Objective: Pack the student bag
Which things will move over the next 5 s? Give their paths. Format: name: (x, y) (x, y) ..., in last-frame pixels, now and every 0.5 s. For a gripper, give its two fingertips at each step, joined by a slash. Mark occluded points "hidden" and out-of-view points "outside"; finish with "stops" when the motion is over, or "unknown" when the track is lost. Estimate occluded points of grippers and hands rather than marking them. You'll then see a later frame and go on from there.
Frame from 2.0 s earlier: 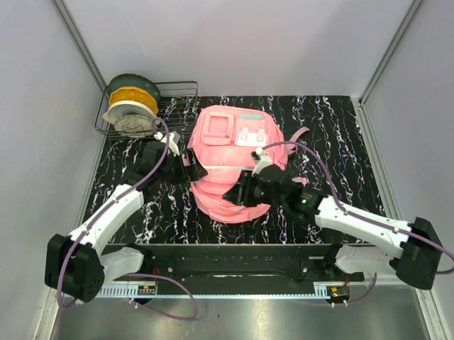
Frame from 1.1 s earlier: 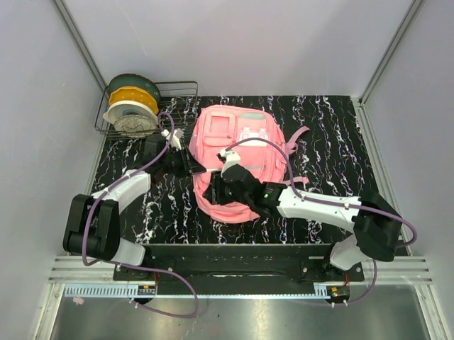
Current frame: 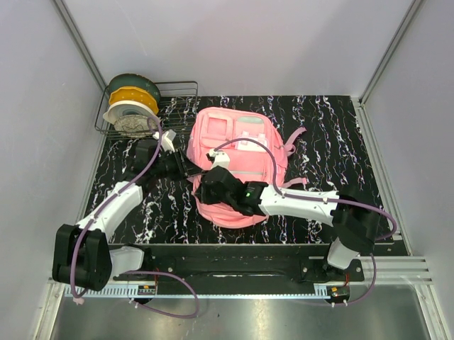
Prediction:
robot's right gripper: (197, 193)/(200, 193) (198, 196)/(203, 196) (199, 199)/(204, 199) (198, 202)/(206, 202) (200, 200)/(200, 200) (203, 200)/(204, 200) (201, 198)/(204, 198) (202, 198)/(202, 198) (207, 200)/(207, 200) (220, 208)/(220, 208) (229, 210)/(232, 210)

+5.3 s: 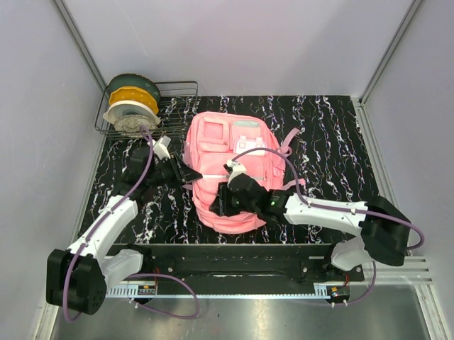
robot's left gripper: (199, 177)/(202, 175) (198, 177)/(201, 176) (198, 178)/(201, 176) (197, 179)/(200, 177) (199, 180)/(202, 179) (195, 183)/(208, 179) (206, 210)/(213, 207) (218, 205)/(219, 205) (215, 204)/(215, 204) (219, 205)/(219, 205) (219, 209)/(219, 209)
robot's right gripper: (211, 208)/(216, 207) (199, 204)/(204, 203) (201, 204)/(204, 203) (199, 206)/(199, 206) (207, 207)/(207, 207) (222, 212)/(222, 212) (227, 216)/(227, 216) (229, 216)/(229, 216) (229, 214)/(229, 214) (230, 215)/(230, 215) (228, 212)/(230, 212)

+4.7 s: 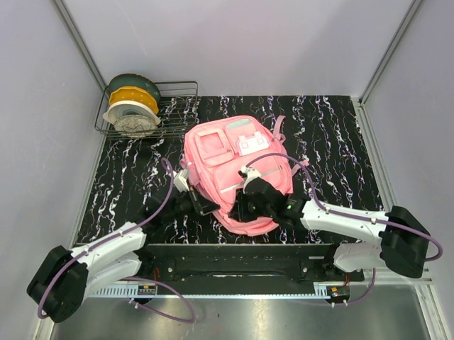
pink backpack: (238, 172) (238, 173) (238, 173) (238, 173) (238, 173) (237, 173) (234, 173) (230, 174) stops
robot's left gripper: (219, 206)/(219, 206) (218, 210)/(218, 210) (218, 210)/(218, 210) (217, 210)/(217, 210) (217, 210)/(217, 210) (216, 209)/(216, 209) (201, 198)/(201, 198) (187, 194)/(192, 193) (187, 207)/(197, 201) (200, 222)/(212, 212) (205, 210)/(206, 210)
robot's right gripper: (230, 214)/(232, 214) (228, 214)/(231, 214) (232, 217)/(237, 216) (231, 219)/(236, 218) (230, 221)/(234, 219) (231, 219)/(231, 219) (240, 218)/(240, 218) (256, 215)/(256, 215) (249, 218)/(249, 218) (247, 218)/(247, 218) (250, 215)/(250, 215)

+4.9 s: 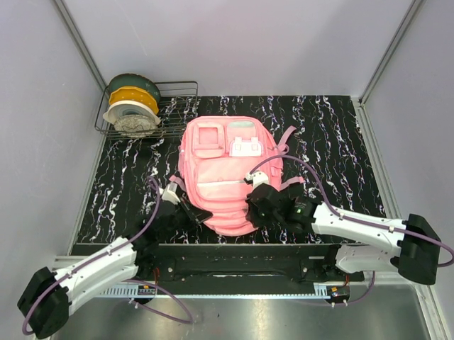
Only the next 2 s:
pink backpack: (230, 174) (217, 174) (215, 174) (224, 175) (224, 175)
robot's left gripper: (210, 213)/(210, 213) (183, 206)/(184, 206) (182, 205)/(182, 205) (176, 201)/(189, 194) (162, 189)/(179, 183)
robot's right gripper: (248, 217)/(248, 217) (255, 207)/(255, 207) (262, 182)/(262, 182) (269, 165)/(280, 165) (284, 153)/(305, 159)

